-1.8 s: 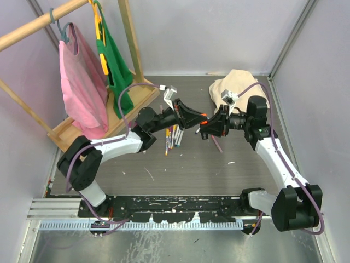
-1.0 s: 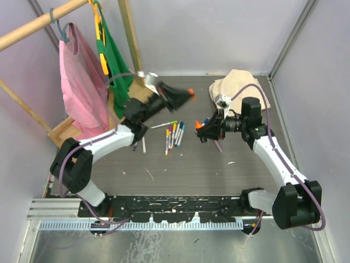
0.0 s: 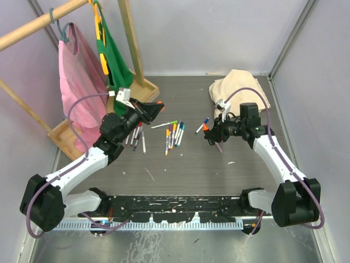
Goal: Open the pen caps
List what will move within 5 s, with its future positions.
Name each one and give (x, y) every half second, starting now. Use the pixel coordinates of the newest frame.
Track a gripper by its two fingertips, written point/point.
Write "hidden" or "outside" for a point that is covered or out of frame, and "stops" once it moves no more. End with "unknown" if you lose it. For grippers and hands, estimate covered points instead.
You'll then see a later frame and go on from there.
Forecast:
black highlighter with orange tip: (208, 134) (213, 132) (216, 130) (218, 130) (218, 130) (218, 130) (219, 131) (222, 134) (224, 137) (223, 139) (223, 140)
orange highlighter cap: (161, 106) (162, 121) (163, 125) (164, 118) (168, 109) (168, 110) (167, 110) hidden (167, 110) stops
robot's left gripper: (160, 103)/(162, 104) (160, 119)/(162, 119) (160, 123)/(162, 122) (162, 118)/(164, 118) (167, 107)/(169, 107) (166, 109)/(169, 109) (166, 106)/(170, 105) (162, 108)/(170, 108) (171, 119)/(180, 120) (171, 130)/(177, 131) (172, 135)/(177, 136)
robot's right gripper: (205, 137)/(206, 135) (210, 134)/(211, 133) (214, 133)/(216, 131) (214, 132)/(217, 131) (215, 132)/(217, 131) (215, 132)/(217, 131) (215, 133)/(217, 131) (221, 134)/(223, 133) (222, 139)/(224, 138) (220, 142)/(223, 141) (219, 142)/(224, 140)

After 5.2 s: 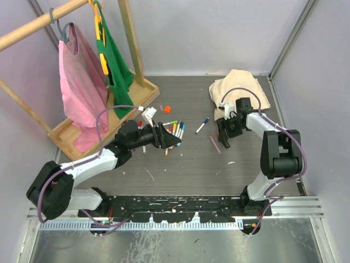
white marker with blue ink: (202, 125) (202, 125) (202, 125) (202, 125) hidden (202, 125) (202, 125) (201, 125) (200, 123) (198, 121) (195, 124)
blue marker cap: (207, 120) (207, 120) (207, 120) (207, 120) hidden hidden hidden hidden hidden (201, 116) (197, 119)
robot's left gripper: (174, 137)/(181, 140) (167, 139)/(178, 142) (175, 136)/(189, 140) (181, 138)/(197, 145) (191, 129)/(201, 135) (196, 124)/(202, 128) (197, 128)/(201, 131) (198, 129)/(199, 130) (197, 129)/(199, 130) (193, 132)/(194, 133) (190, 130)/(190, 131)
robot's right gripper: (219, 140)/(228, 137) (221, 131)/(230, 126) (220, 128)/(229, 123) (220, 128)/(229, 123) (221, 128)/(230, 123) (222, 127)/(231, 123) (222, 127)/(231, 122) (223, 127)/(232, 122) (223, 127)/(232, 122) (223, 125)/(232, 121) (216, 128)/(222, 123)

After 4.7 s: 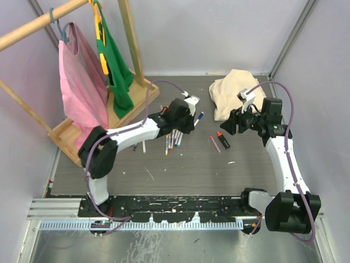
white marker with blue ink: (197, 121) (192, 128) (189, 133) (192, 134) (196, 133) (199, 131) (205, 130) (205, 131) stops
blue marker cap: (201, 116) (194, 122) (189, 125) (191, 125) (195, 124) (198, 122) (203, 122) (204, 123) stops
robot's left gripper: (192, 128)/(193, 128) (190, 139)/(191, 139) (189, 140)/(190, 141) (193, 141)/(194, 142) (196, 141)/(197, 141) (201, 138)/(201, 138) (206, 138)/(206, 138) (207, 139)/(208, 139) (198, 146)/(208, 153) (182, 133)/(191, 138) (183, 130)/(187, 129)
robot's right gripper: (221, 125)/(229, 120) (212, 131)/(217, 125) (209, 135)/(211, 128) (206, 136)/(208, 130) (205, 134)/(207, 129) (204, 134)/(206, 129) (202, 134)/(204, 129) (203, 132)/(203, 132) (203, 131)/(204, 131) (205, 133)/(205, 133) (205, 135)/(205, 135)

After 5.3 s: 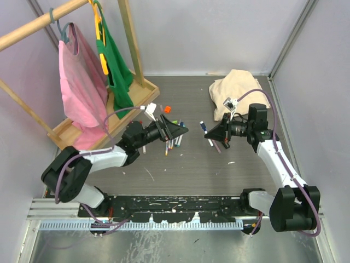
white marker with blue ink: (207, 134) (207, 134) (207, 134) (206, 135) (205, 131) (204, 135) (217, 134) (233, 134) (231, 133) (230, 136) (228, 137)
blue marker cap: (203, 126) (203, 126) (203, 126) (202, 127) (200, 123) (179, 87) (170, 101) (164, 121) (162, 130) (163, 131) (163, 132)
robot's left gripper: (181, 131)/(188, 129) (190, 127)/(197, 126) (201, 129)/(206, 128) (203, 126)/(206, 125) (203, 123)/(204, 122) (182, 80)/(183, 80) (170, 101)/(171, 101) (164, 117)/(165, 117) (162, 125)/(163, 125) (162, 126)/(163, 126) (164, 129)/(165, 129)
robot's right gripper: (205, 135)/(205, 135) (205, 135)/(205, 135) (204, 136)/(204, 135) (203, 137)/(204, 136) (203, 136)/(203, 136) (201, 133)/(201, 132) (216, 131)/(216, 130) (232, 133)/(232, 133) (228, 129)/(229, 129) (227, 134)/(228, 134) (226, 136)/(231, 135)

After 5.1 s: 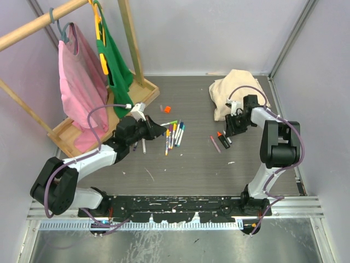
blue marker cap: (164, 133) (164, 126) (165, 121) (168, 119) (171, 115) (173, 111) stops
robot's left gripper: (164, 129)/(165, 129) (165, 124)/(166, 124) (166, 118)/(167, 118) (169, 118)/(171, 118) (173, 113)/(174, 114) (176, 109)/(177, 110) (173, 109)/(178, 110) (173, 109)/(178, 110) (161, 116)/(167, 118) (154, 134)/(162, 136) (155, 140)/(163, 140)
robot's right gripper: (227, 136)/(231, 135) (230, 129)/(234, 127) (227, 121)/(231, 119) (227, 123)/(231, 121) stops

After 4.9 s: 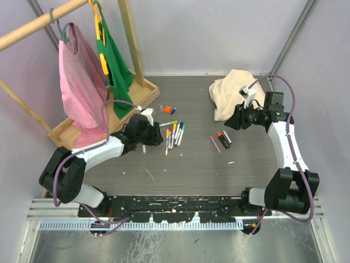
white marker with yellow cap: (167, 142) (167, 142) (167, 142) (165, 142) (163, 142) (161, 142) (163, 137) (180, 134) (198, 131) (203, 128) (205, 127)
robot's left gripper: (155, 139)/(163, 140) (160, 138)/(167, 139) (163, 140)/(168, 141) (162, 142)/(166, 143) (161, 142)/(164, 143) (160, 143)/(161, 143) (163, 138)/(164, 138) (184, 135)/(185, 136) (201, 133)/(202, 133) (204, 128)/(205, 129) (204, 128)/(206, 129)
robot's right gripper: (225, 124)/(229, 121) (225, 124)/(229, 121) (225, 124)/(229, 122) (225, 124)/(229, 122) (225, 124)/(229, 122) (224, 124)/(228, 122) (221, 125)/(224, 121) (211, 136)/(212, 129) (202, 141)/(203, 132) (199, 141)/(199, 133) (198, 138)/(198, 137)

